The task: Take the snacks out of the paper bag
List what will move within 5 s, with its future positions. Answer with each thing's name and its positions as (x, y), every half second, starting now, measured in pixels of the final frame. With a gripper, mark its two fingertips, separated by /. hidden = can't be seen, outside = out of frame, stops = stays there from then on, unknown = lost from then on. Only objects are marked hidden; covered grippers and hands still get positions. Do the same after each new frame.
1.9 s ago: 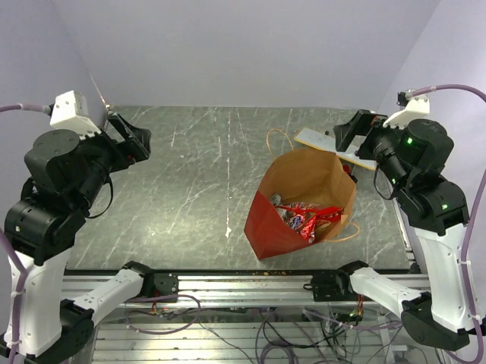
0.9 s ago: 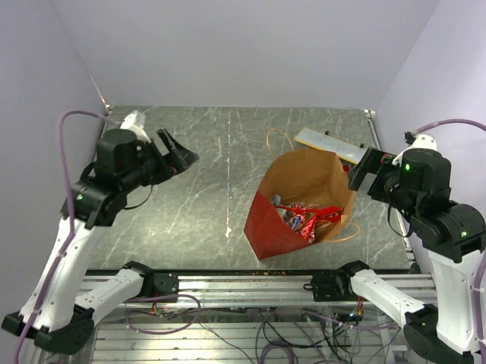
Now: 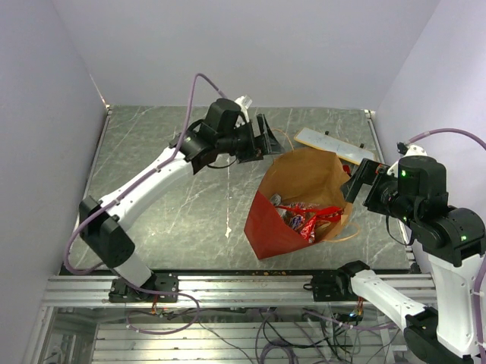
red paper bag: (299, 202) (299, 202) (294, 200) (279, 195) (255, 190) (239, 188) (238, 188) (238, 188) (235, 189) (256, 191) (271, 191)
large red snack pouch: (308, 220) (308, 220) (302, 216) (287, 207) (265, 197) (249, 193) (248, 193) (248, 192) (250, 188) (278, 186) (289, 191)
small silver-blue snack packet: (277, 205) (277, 205) (270, 203) (252, 200) (227, 200) (211, 202) (211, 202) (211, 202) hidden hidden hidden
robot's left gripper: (263, 158)/(283, 151) (278, 147)/(289, 144) (276, 139)/(276, 139) (246, 142)/(246, 142) (206, 149)/(206, 149) (197, 159)/(197, 159) (194, 160)/(197, 158) (179, 171)/(193, 162) (171, 170)/(192, 155) (177, 163)/(198, 150) (193, 175)/(212, 161)
robot's right gripper: (343, 186)/(374, 195) (343, 186)/(374, 195) (348, 189)/(377, 198) (329, 188)/(356, 195) (317, 185)/(344, 191) (292, 180)/(305, 186) (283, 169)/(288, 173) (276, 165)/(277, 165) (282, 163)/(282, 163) (305, 160)/(305, 160) (309, 162)/(309, 162)

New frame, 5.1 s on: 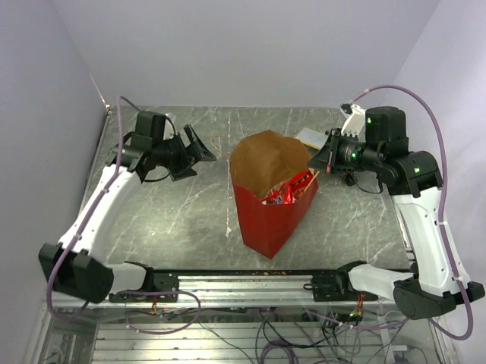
large red snack pouch: (289, 193) (290, 189) (294, 188) (296, 187) (295, 185) (287, 186) (282, 187) stops
robot's left gripper: (196, 172)/(215, 159) (213, 148)/(223, 139) (219, 142)/(225, 137) (227, 140)/(227, 140) (239, 163)/(239, 163) (228, 187)/(228, 187) (218, 192)/(227, 187) (209, 171)/(227, 161) (252, 165)/(266, 152) (271, 188)/(284, 175) (272, 188)/(285, 173)
robot's right gripper: (309, 163)/(309, 163) (312, 163)/(312, 163) (316, 161)/(316, 161) (321, 159)/(321, 159) (338, 142)/(339, 142) (286, 154)/(286, 154) (283, 156)/(283, 156) (285, 156)/(285, 156) stops

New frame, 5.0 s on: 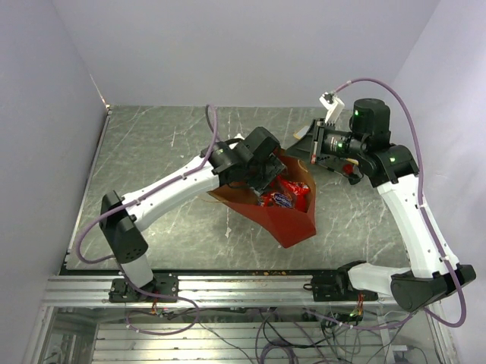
red paper bag: (270, 194) (273, 196) (274, 196) (277, 199) (283, 200) (285, 201) (283, 202) (287, 202) stops
large red snack pouch: (283, 188) (285, 190) (282, 190) (279, 191) (279, 191) (282, 174) (274, 152) (221, 165) (171, 188) (173, 188) (150, 189)
robot's left gripper: (272, 188)/(286, 173) (281, 188)/(287, 183) (280, 189)/(280, 189) (276, 190)/(276, 190) (279, 190)/(279, 190) (281, 167)/(281, 167) (271, 137)/(271, 137) (190, 143)/(190, 143) (159, 172)/(159, 172) (171, 168)/(171, 168) (145, 171)/(145, 171)
robot's right gripper: (285, 152)/(285, 152) (286, 153)/(286, 153) (290, 157)/(290, 157) (293, 156)/(293, 156) (303, 158)/(303, 158) (310, 157)/(310, 157) (313, 159)/(313, 159) (317, 161)/(317, 161) stops

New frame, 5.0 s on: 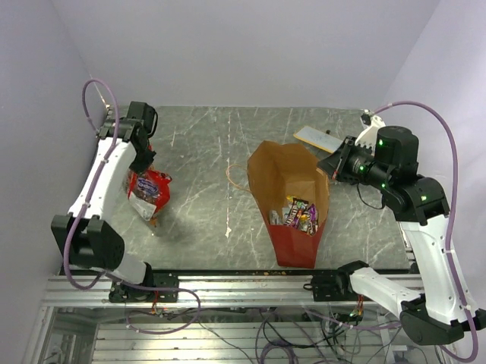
red paper bag: (289, 202) (297, 203) (296, 203) (288, 189) (268, 192) (264, 198) (270, 184) (279, 177) (287, 176) (280, 179) (280, 191)
large red snack pouch: (147, 190) (162, 187) stops
small silver-blue snack packet: (275, 219) (281, 218) (280, 218) (278, 204) (266, 211) hidden (265, 201) (273, 195) (282, 194) (282, 195) (281, 201)
robot's left gripper: (144, 172)/(144, 172) (170, 171)/(174, 169) (170, 161)/(188, 147) (170, 166)/(188, 151) (184, 177)/(202, 162) (202, 196)/(221, 184) (218, 204)/(233, 194) (253, 207)/(253, 207) (273, 222)/(273, 222) (242, 225)/(259, 225) (244, 208)/(261, 214)
robot's right gripper: (319, 163)/(319, 163) (315, 168)/(315, 168) (319, 163)/(320, 163) (328, 144)/(328, 144) (287, 149)/(287, 149) (280, 147)/(281, 147) (302, 128)/(302, 127) (313, 120)/(313, 120) (295, 120)/(295, 120) (277, 150)/(277, 150) (276, 148)/(276, 147)

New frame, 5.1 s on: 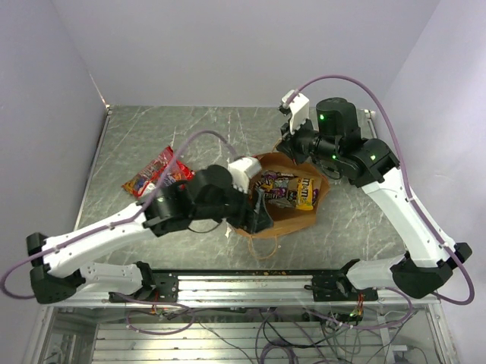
red paper bag: (280, 195) (283, 204) (285, 204) (285, 190) (280, 184) (273, 193) (276, 198) (279, 202) (282, 205) (287, 209) (281, 199)
small silver-blue snack packet: (280, 202) (282, 205) (283, 206) hidden (286, 199) hidden hidden hidden hidden hidden (255, 178)
robot's left gripper: (256, 213)/(273, 223) (273, 211)/(281, 224) (280, 215)/(287, 230) (275, 209)/(286, 225) (270, 212)/(280, 227) (271, 216)/(278, 229) (273, 213)/(278, 225) (279, 212)/(284, 225) (287, 214)/(287, 214) (285, 211)/(285, 211) (254, 168)/(254, 168)
robot's right gripper: (277, 147)/(277, 147) (281, 146)/(282, 146) (290, 140)/(290, 139) (307, 118)/(308, 118) (289, 128)/(289, 128) (278, 144)/(278, 144) (280, 145)/(280, 145) (280, 144)/(281, 144) (285, 142)/(285, 142) (290, 139)/(290, 139) (302, 137)/(302, 137)

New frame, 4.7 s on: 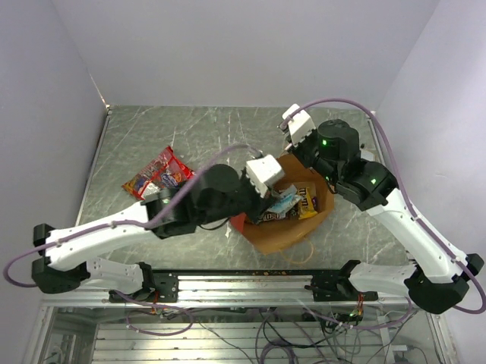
red paper bag: (283, 205) (279, 194) (279, 193) (279, 190) (279, 188) (279, 192) (279, 194) (279, 191) (278, 189) (277, 194) (284, 198)
small silver-blue snack packet: (284, 202) (228, 156) (170, 165) (193, 201) (203, 204) stops
robot's left gripper: (280, 197)/(280, 197) (221, 153)/(221, 153) (168, 155)/(168, 155) (189, 205)/(189, 205) (195, 199)/(196, 197) (178, 197)/(188, 185) (185, 195)/(198, 180) (185, 196)/(198, 181) (188, 197)/(201, 184) (223, 202)/(235, 202) (271, 211)/(280, 225)
robot's right gripper: (296, 139)/(296, 139) (302, 136)/(302, 136) (300, 137)/(300, 136) (298, 137)/(299, 137) (297, 139)/(297, 139) (292, 147)/(293, 147) (322, 125)/(323, 125) (320, 109)/(320, 108) (279, 148)/(279, 148) (275, 161)/(275, 161) (280, 152)/(280, 152)

